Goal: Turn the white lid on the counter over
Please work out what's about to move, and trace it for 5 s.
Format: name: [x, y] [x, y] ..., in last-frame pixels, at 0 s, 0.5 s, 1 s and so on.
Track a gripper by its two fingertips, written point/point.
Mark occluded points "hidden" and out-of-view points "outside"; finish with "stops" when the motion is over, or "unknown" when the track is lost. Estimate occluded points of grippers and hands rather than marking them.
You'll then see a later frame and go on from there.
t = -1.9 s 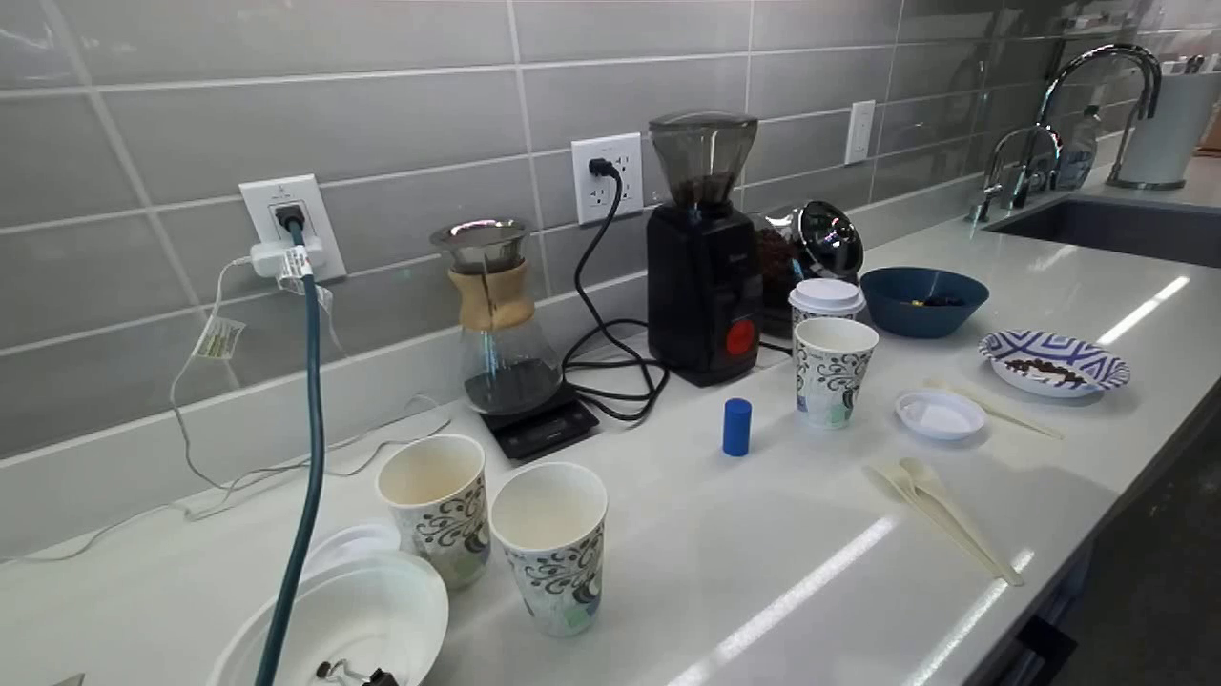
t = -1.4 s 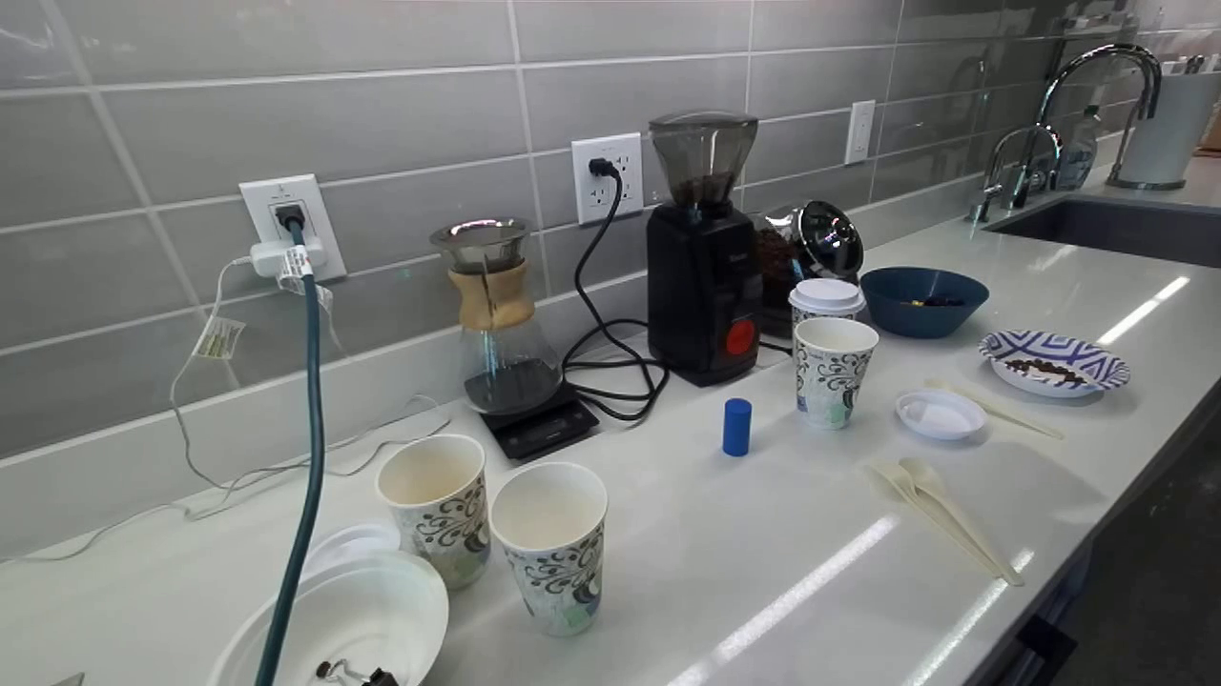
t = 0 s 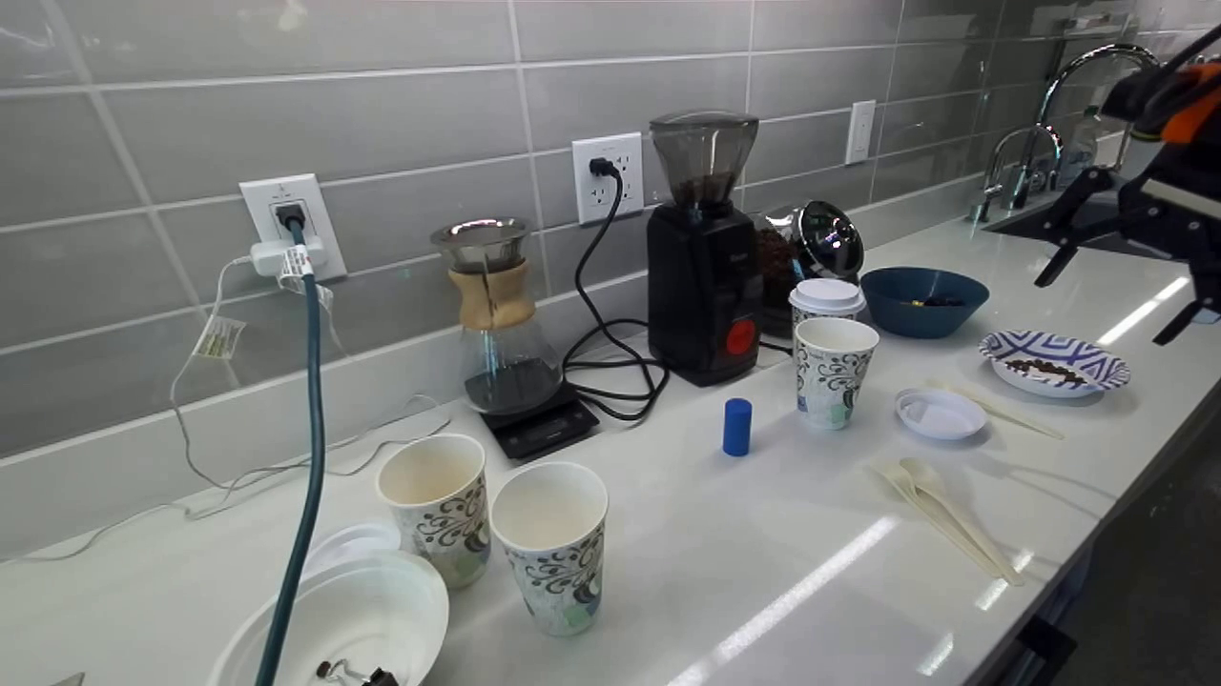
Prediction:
gripper: [1156, 341]/[1047, 290] [1084, 388]/[995, 339] [1029, 403]/[948, 359] [1033, 404]/[952, 359] [1004, 409]/[930, 365] [959, 415]/[897, 371] [967, 417]/[906, 375] [973, 423]/[910, 382] [982, 430]/[917, 390] [988, 433]/[922, 394] [994, 443]/[927, 403]

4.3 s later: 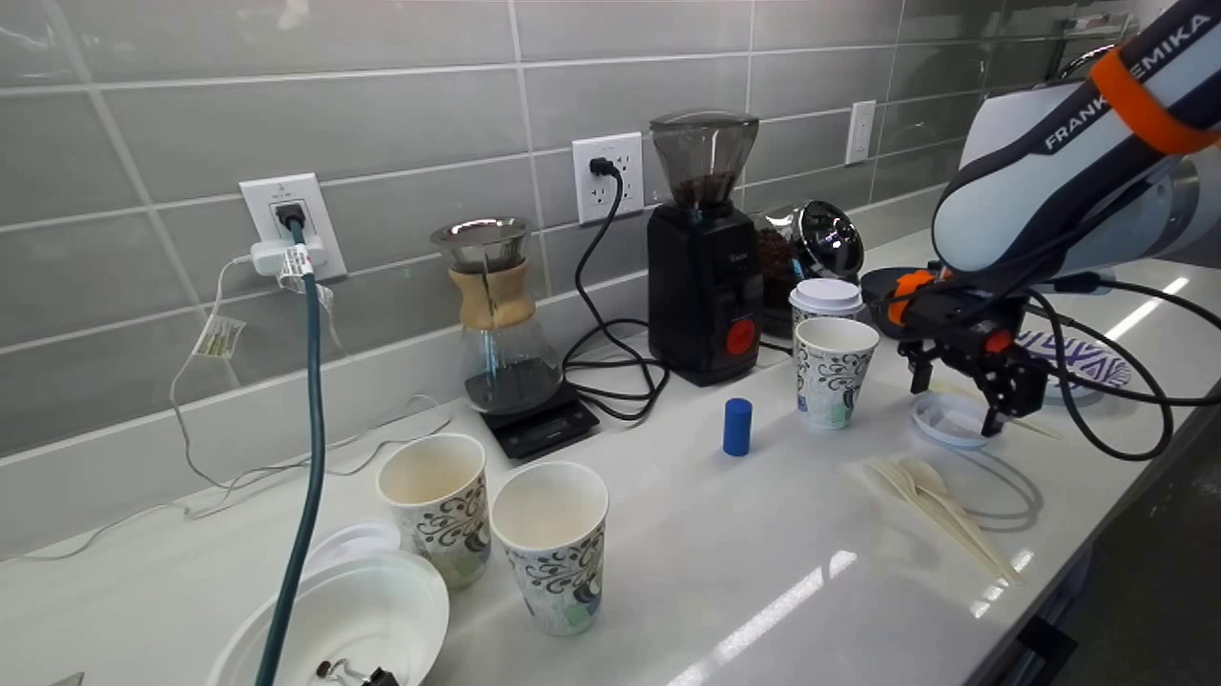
white plastic cup lid: [954, 419] [962, 412] [965, 412] [953, 398] [939, 384] [914, 363] [903, 353] [921, 370] [916, 377] [915, 389] [907, 396]
patterned paper cup: [832, 372] [832, 372] [832, 372] [832, 372] [828, 371] [799, 366] [770, 371] [748, 390] stops
gripper: [987, 432]/[921, 393] [991, 438]/[925, 399] [988, 442]/[934, 410] [972, 425]/[954, 413] [938, 400]/[934, 397] [874, 370]/[871, 367] [901, 359]/[898, 356] [904, 378]/[901, 374] [901, 386]/[896, 379] [934, 416]/[903, 377] [1021, 427]/[951, 372]

